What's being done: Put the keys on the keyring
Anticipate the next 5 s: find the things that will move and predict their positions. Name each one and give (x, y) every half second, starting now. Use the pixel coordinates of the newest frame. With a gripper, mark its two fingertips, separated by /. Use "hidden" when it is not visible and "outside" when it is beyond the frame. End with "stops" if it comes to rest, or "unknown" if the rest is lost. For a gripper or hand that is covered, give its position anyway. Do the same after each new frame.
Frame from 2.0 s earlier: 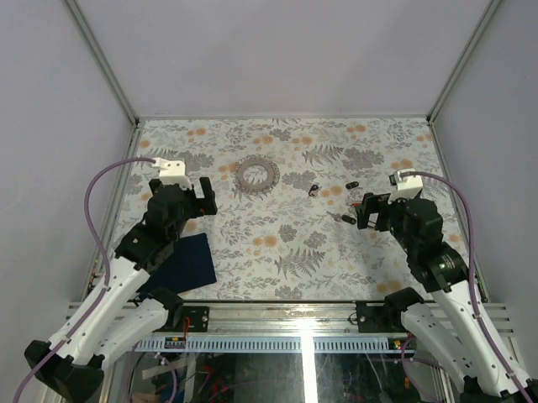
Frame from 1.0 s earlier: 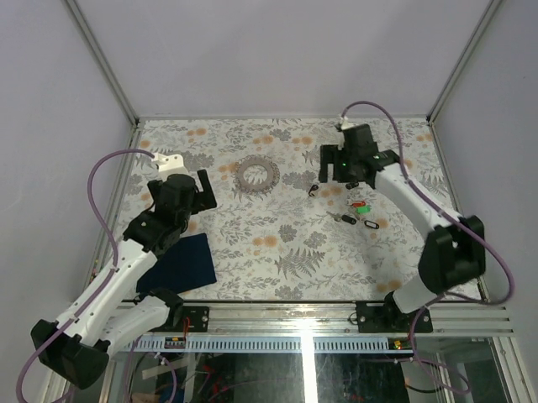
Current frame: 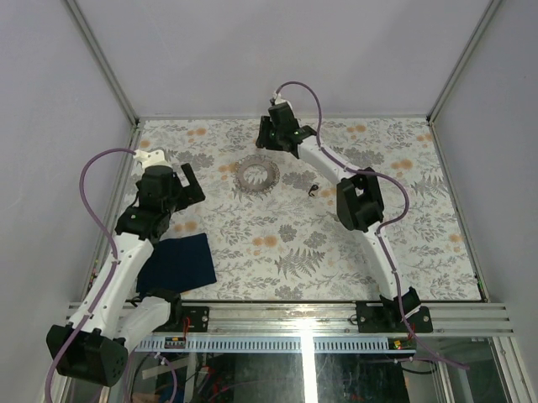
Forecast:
robot's right gripper: (257, 145)/(267, 146) (257, 156)/(266, 157) (256, 152)/(265, 153) (256, 154)/(265, 155) (258, 154)/(268, 155) (261, 155)/(263, 156) (262, 157)/(262, 157) (261, 142)/(264, 142) (254, 137)/(262, 137) (251, 151)/(260, 151) (253, 156)/(261, 157)

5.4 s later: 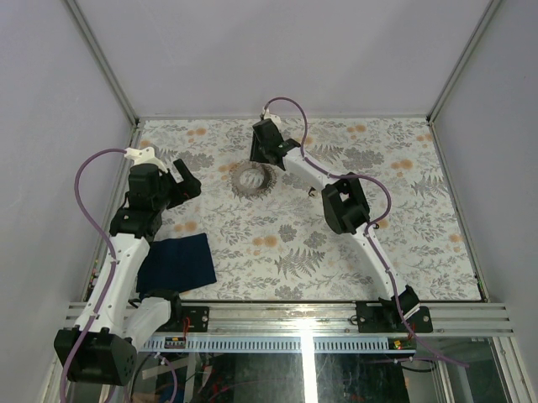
large metal keyring disc: (253, 179) (252, 180) (252, 180) (251, 180) (250, 181) (249, 184) (248, 187) stops
robot's right gripper: (253, 157)/(261, 158) (252, 158)/(261, 158) (253, 157)/(262, 158) (253, 158)/(261, 159) (252, 159)/(259, 159) (253, 162)/(257, 162) (252, 164)/(252, 164) (263, 170)/(264, 170) (268, 180)/(281, 179) (257, 167)/(267, 171) (250, 162)/(258, 167)

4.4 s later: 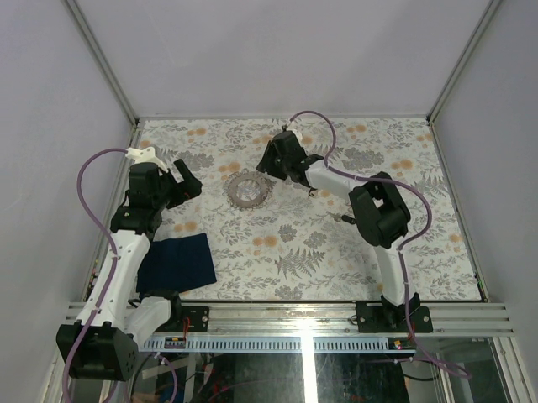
large metal keyring disc: (248, 190) (248, 190) (248, 190) (247, 190) (252, 195) (259, 201) (283, 209) (290, 213) (290, 215) stops
robot's left gripper: (174, 193)/(199, 182) (175, 193)/(200, 182) (176, 193)/(201, 182) (176, 193)/(200, 182) (175, 193)/(200, 182) (176, 190)/(201, 180) (214, 190)/(240, 192) (256, 210)/(276, 228) (283, 226)/(297, 251) (299, 228)/(311, 245) (293, 216)/(309, 236)
robot's right gripper: (258, 169)/(269, 172) (249, 161)/(258, 165) (251, 165)/(259, 169) (250, 167)/(257, 171) (253, 171)/(253, 171) (261, 178)/(261, 178) (277, 186)/(277, 186) (299, 212)/(299, 212) (304, 222)/(304, 222) stops

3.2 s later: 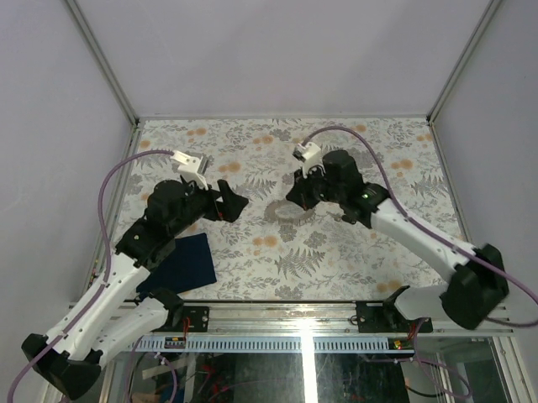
large metal keyring disc: (290, 212) (290, 213) (290, 215) (290, 217) (290, 219) (290, 221) (290, 222) (290, 224) (290, 226) stops
robot's left gripper: (223, 193)/(248, 199) (272, 222)/(289, 245) (291, 229)/(305, 255) (297, 222)/(310, 240) (291, 214)/(307, 235) (297, 220)/(309, 236) (299, 218)/(312, 236) (307, 226)/(309, 228) (305, 224)/(307, 226) (301, 225)/(302, 227) (300, 224)/(301, 226)
robot's right gripper: (287, 197)/(287, 197) (301, 222)/(301, 222) (303, 220)/(303, 220) (304, 222)/(304, 222) (306, 224)/(306, 224) (304, 225)/(304, 225) (304, 225)/(304, 225) (304, 226)/(304, 226) (309, 229)/(311, 221) (315, 235)/(318, 223) (309, 227)/(312, 216)

